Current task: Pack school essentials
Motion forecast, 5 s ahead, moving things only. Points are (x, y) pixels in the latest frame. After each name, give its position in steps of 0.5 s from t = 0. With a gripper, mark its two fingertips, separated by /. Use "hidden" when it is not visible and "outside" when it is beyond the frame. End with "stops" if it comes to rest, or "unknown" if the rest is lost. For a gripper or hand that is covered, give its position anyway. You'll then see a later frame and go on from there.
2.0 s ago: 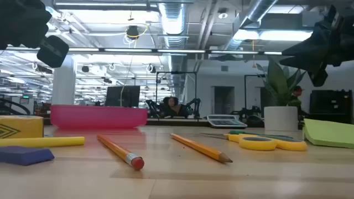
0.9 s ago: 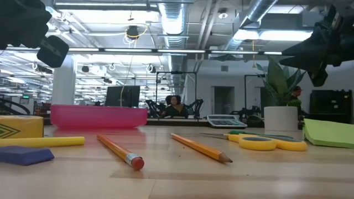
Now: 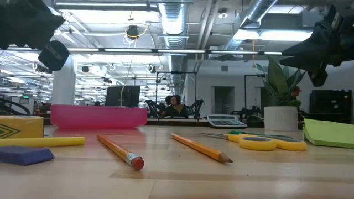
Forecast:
yellow-handled scissors: (260, 141) (260, 141) (260, 141) (260, 141) (260, 141) (262, 138) (264, 113) (240, 64) (200, 17) (188, 8) (182, 3)
green pen: (260, 135) (260, 135) (260, 135) (260, 135) (260, 135) (256, 134) (243, 132) (240, 132) stops
robot's left gripper: (61, 22)/(61, 22) (81, 26)/(81, 26) (89, 41)/(89, 40) (89, 33)/(87, 16) (89, 37)/(87, 15) (89, 36)/(87, 14) (89, 39)/(87, 17) (90, 38)/(87, 16) (99, 25)/(93, 0) (128, 5)/outside (168, 10)/outside
robot's right gripper: (282, 52)/(281, 60) (282, 48)/(280, 57) (280, 39)/(280, 50) (254, 33)/(257, 46) (208, 95)/(219, 96) (214, 144)/(227, 141) (221, 128)/(221, 128) (199, 59)/(200, 59) (169, 9)/(169, 9) outside outside

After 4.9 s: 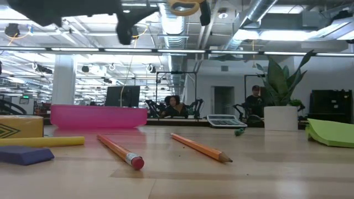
yellow-handled scissors: (182, 3) (182, 2) (186, 3) (164, 32) (138, 58) (112, 83) (91, 104) (91, 104) hidden hidden hidden
robot's left gripper: (160, 8)/outside (185, 4)/outside outside (166, 23)/(167, 21) (113, 64)/(114, 63) (94, 102)/(94, 101) (95, 110)/(94, 109) (95, 110)/(94, 109) (95, 111)/(94, 109) (98, 113)/(96, 110) (96, 70)/(92, 57)
robot's right gripper: outside outside outside outside outside outside outside outside outside outside (220, 17)/(223, 21)

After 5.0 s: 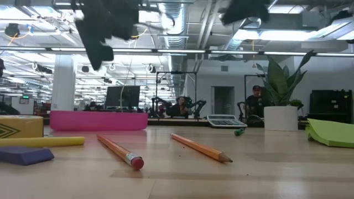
orange pencil with eraser: (201, 148) (201, 148) (201, 148) (201, 148) (226, 144) (233, 117) (208, 139) (203, 150) (202, 150) (204, 136) (208, 114)
robot's left gripper: (96, 70)/(92, 57) (84, 54)/(81, 38) (85, 60)/(83, 46) (87, 58)/(83, 44) (94, 57)/(91, 44) (107, 46)/(107, 32) (131, 41)/(132, 21) (130, 42)/(129, 22) (131, 45)/(133, 26) (129, 55)/(133, 38) (130, 47)/(134, 27)
robot's right gripper: (220, 17)/(223, 21) (247, 57)/(254, 64) (188, 96)/(200, 102) (167, 138)/(187, 137) (198, 152)/(199, 152) (192, 96)/(192, 96) (180, 28)/(181, 28) (191, 50)/(203, 65) (248, 113)/(252, 119) (248, 177)/(256, 173) (256, 162)/(257, 162)

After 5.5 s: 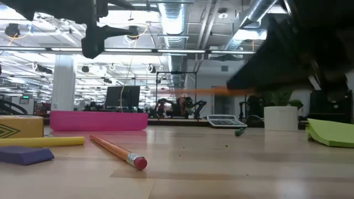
orange pencil with eraser: (213, 91) (202, 34) (173, 17) (158, 16) (144, 25) (126, 35) (109, 60) (98, 89) hidden hidden hidden
robot's left gripper: (133, 32)/(134, 9) (134, 34)/(138, 6) (145, 31)/(148, 3) (153, 29)/(155, 12) (153, 21)/(154, 18) (149, 28)/(150, 26) (119, 64)/(119, 63) (95, 92)/(96, 92) (95, 108)/(95, 108) (99, 106)/(100, 106) (127, 18)/(129, 9)
robot's right gripper: (225, 76)/(226, 77) (210, 20)/(211, 21) (177, 5)/(178, 6) (170, 7)/(171, 8) (166, 14)/(167, 15) (171, 2)/(179, 9) outside/(214, 6) (212, 4)/(222, 14) (213, 3)/(223, 13) (213, 4)/(223, 14) (154, 31)/(169, 45)

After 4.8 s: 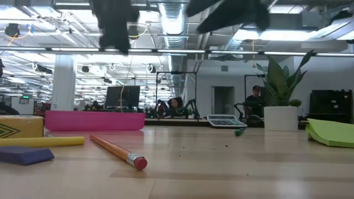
orange pencil with eraser: (119, 152) (119, 152) (119, 152) (122, 150) (148, 143) (164, 138) (128, 142) (92, 146) (149, 149) (146, 153) (79, 161)
robot's left gripper: (126, 56)/(129, 50) outside outside outside outside outside (117, 9)/outside (114, 7)/outside (113, 5)/outside (116, 4)/outside (108, 37)/(107, 19)
robot's right gripper: (184, 11)/(196, 27) (119, 47)/(142, 65) (77, 105)/(115, 108) (121, 149)/(149, 147) (150, 160)/(152, 159) (189, 64)/(189, 64) (83, 49)/(108, 64) (70, 149)/(103, 155) (144, 169)/(145, 169) (187, 78)/(187, 78) (105, 67)/(132, 83)

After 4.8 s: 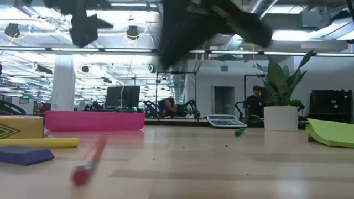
orange pencil with eraser: (90, 161) (62, 161) (56, 161) (56, 161) (56, 161) (67, 160) (112, 153) (122, 150) (136, 146) (99, 151) (92, 151)
robot's left gripper: (112, 26)/(111, 8) (108, 34)/(107, 16) (109, 33)/(107, 14) (109, 33)/(108, 15) (108, 33)/(107, 15) (109, 34)/(108, 16) (109, 34)/(108, 16) (109, 35)/(108, 16) (109, 35)/(108, 16) (111, 32)/(110, 14) (101, 48)/(99, 30)
robot's right gripper: (151, 61)/(159, 65) (78, 89)/(122, 111) (71, 110)/(110, 127) (21, 11)/(64, 44) (49, 43)/(83, 64) (70, 135)/(103, 140) (85, 139)/(115, 143) (128, 157)/(133, 157) (157, 135)/(157, 135) (174, 66)/(175, 66) (127, 53)/(147, 62)

